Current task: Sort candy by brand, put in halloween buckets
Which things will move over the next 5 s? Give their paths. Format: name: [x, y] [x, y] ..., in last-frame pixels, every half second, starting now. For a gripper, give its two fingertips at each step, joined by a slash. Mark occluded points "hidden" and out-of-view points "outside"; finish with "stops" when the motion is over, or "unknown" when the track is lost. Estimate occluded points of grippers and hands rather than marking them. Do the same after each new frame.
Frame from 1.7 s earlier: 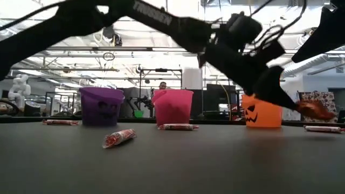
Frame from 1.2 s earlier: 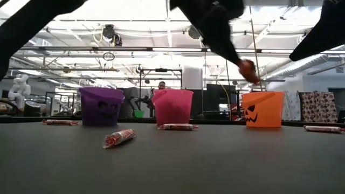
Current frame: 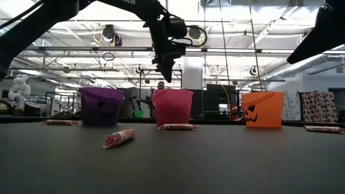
Smarties candy roll: [178, 127] [178, 127] [178, 127] [178, 127] [178, 127] [181, 128] [190, 117] [209, 89] [220, 72] hidden hidden
left gripper: [169, 83]/[171, 81] [153, 73]/[155, 72] [136, 67]/[138, 66] [123, 70]/[126, 67] [121, 63]/[123, 59] [119, 67]/[121, 64] stops
right gripper: [287, 59]/[291, 63] [280, 55]/[282, 58] [246, 39]/[249, 43] [178, 63]/[184, 65] [169, 106]/[173, 108] [171, 119]/[172, 122] [179, 117]/[179, 120] [196, 89]/[197, 91] [213, 74]/[216, 74] [232, 75]/[237, 74] [251, 77]/[258, 74]

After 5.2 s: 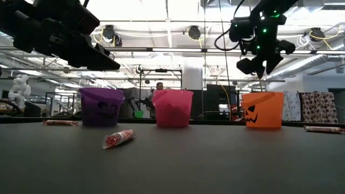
Smarties candy roll: [323, 129] [323, 129] [323, 129] [309, 121] [293, 111] [277, 102] hidden hidden hidden hidden hidden
right gripper: [260, 78]/[268, 74] [259, 85]/[269, 84] [298, 108]/[306, 107] [294, 108]/[301, 108] [283, 105]/[289, 105] [273, 101]/[277, 102] [265, 93]/[270, 93] [259, 84]/[264, 83] [243, 72]/[250, 73] [205, 47]/[212, 56] [166, 26]/[175, 40]

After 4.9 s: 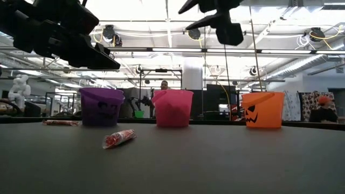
Smarties candy roll: [119, 138] [119, 138] [119, 138] [122, 139] [133, 137] [152, 126] [196, 80] [247, 69] [260, 87] hidden hidden
left gripper: [119, 69]/[121, 65] [119, 69]/[121, 66] [119, 70]/[121, 66] [119, 70]/[121, 66] [119, 70]/[121, 67] [118, 71]/[121, 67] [118, 74]/[120, 70] [118, 78]/[120, 75] [122, 74]/[125, 69] [113, 76]/[116, 73] [82, 76]/[87, 74]
right gripper: [178, 13]/[185, 29] [131, 59]/[147, 71] [113, 108]/[132, 113] [113, 132]/[134, 133] [121, 136]/[134, 137] [138, 128]/[143, 130] [189, 82]/[192, 82] [243, 71]/[246, 71] [256, 90]/[261, 88] [238, 90]/[246, 88] [158, 81]/[168, 86]

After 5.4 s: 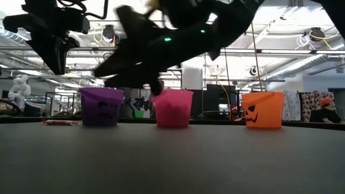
Smarties candy roll: hidden hidden hidden hidden hidden hidden hidden hidden [147, 74] [179, 75] [231, 76]
left gripper: [58, 75]/[64, 74] [57, 74]/[63, 74] [57, 74]/[63, 74] [57, 74]/[63, 74] [57, 74]/[63, 74] [57, 74]/[63, 74] [58, 74]/[64, 74] [62, 74]/[68, 73] [68, 73]/[74, 72] [72, 75]/[77, 74] [75, 80]/[80, 79]
right gripper: [94, 74]/[105, 84] outside outside outside outside outside outside outside [160, 65]/[162, 64] [189, 66]/[192, 65] [238, 67]/[240, 66]

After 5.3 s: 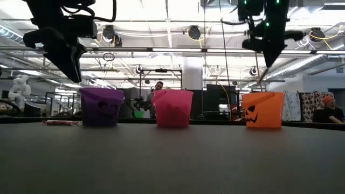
Smarties candy roll: [263, 76] [271, 85] hidden hidden hidden hidden hidden hidden hidden hidden hidden
Smarties candy roll: [60, 123] [60, 123] [60, 123] [60, 123] [60, 123] [60, 123] [61, 122] [63, 122] [79, 114] [111, 103] [121, 126]
left gripper: [76, 83]/[81, 81] [77, 86]/[82, 84] [80, 93]/[84, 92] [80, 102]/[84, 101] [80, 112]/[84, 110] [77, 121]/[82, 119] [72, 127]/[75, 124] [72, 127]/[75, 125] [83, 110]/[86, 107] [108, 71]/[111, 68] [119, 60]/[125, 56]
right gripper: [267, 68]/[270, 67] [269, 78]/[274, 78] [261, 79]/[270, 77] [246, 73]/[255, 72] [232, 66]/[241, 67] [219, 63]/[228, 66] [216, 69]/[226, 71] [216, 69]/[226, 71] [205, 77]/[213, 79] [172, 92]/[176, 96] [128, 87]/[133, 92]

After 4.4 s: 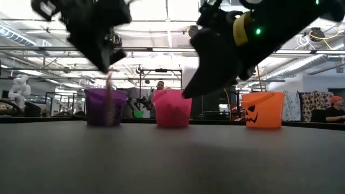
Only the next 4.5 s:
Smarties candy roll: [109, 98] [120, 125] [125, 132] hidden hidden hidden [218, 63] hidden hidden hidden
left gripper: [105, 74]/[108, 71] [120, 58]/[126, 55] [114, 65]/[119, 62] [82, 77]/[87, 75] [95, 71]/[99, 69] [101, 72]/[103, 68] [101, 75]/[103, 71] stops
right gripper: [182, 94]/[186, 98] [131, 85]/[134, 89] [115, 95]/[129, 102] [107, 126]/[122, 130] [115, 133]/[122, 135] [162, 101]/[167, 102] [219, 61]/[222, 61] [241, 75]/[246, 73] [262, 89]/[269, 85] [248, 79]/[257, 77]

